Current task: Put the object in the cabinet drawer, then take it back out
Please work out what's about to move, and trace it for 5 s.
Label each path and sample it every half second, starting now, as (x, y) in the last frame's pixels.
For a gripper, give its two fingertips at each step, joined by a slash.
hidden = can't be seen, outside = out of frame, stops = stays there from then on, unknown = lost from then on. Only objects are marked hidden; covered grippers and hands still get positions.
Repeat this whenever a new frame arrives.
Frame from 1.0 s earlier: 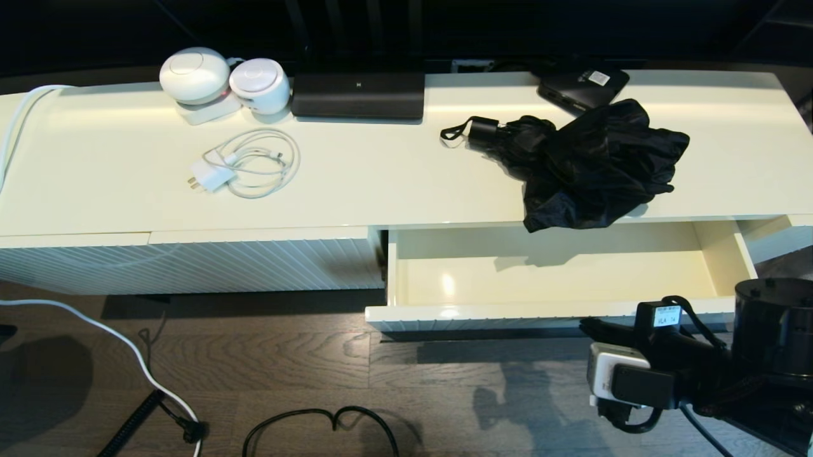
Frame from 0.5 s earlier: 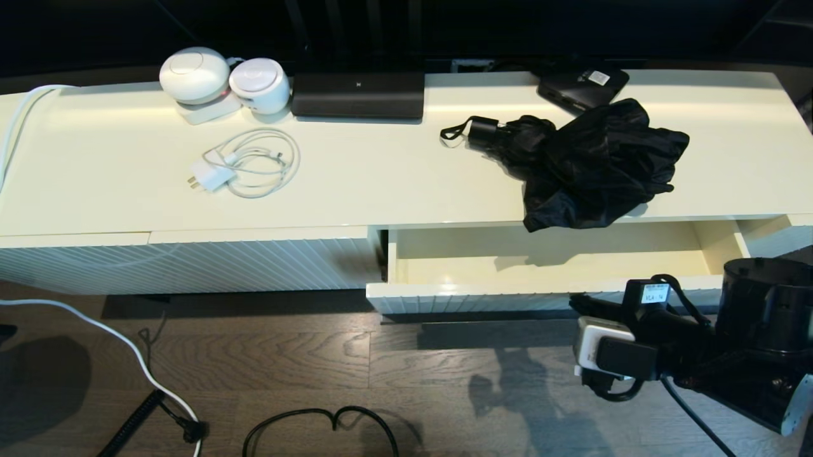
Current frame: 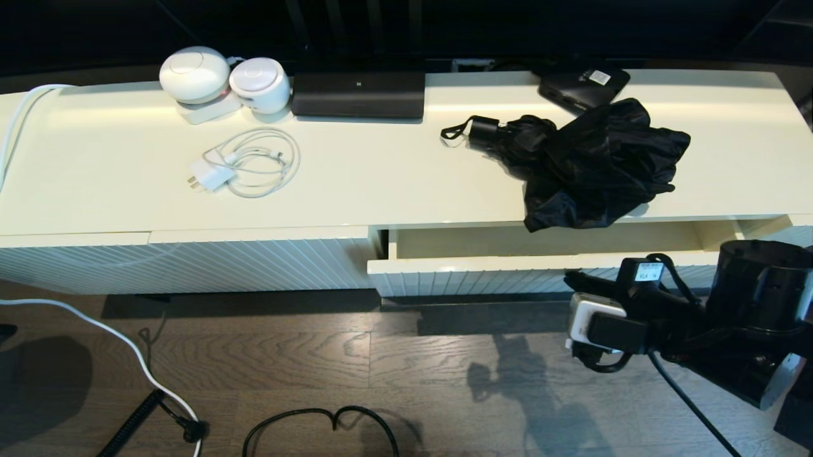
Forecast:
robot's right gripper: (566, 281)/(567, 280) (569, 261)/(569, 260) (566, 252)/(566, 251) (561, 248)/(562, 247) (585, 267)/(586, 266) (669, 261)/(671, 259) outside outside outside outside outside

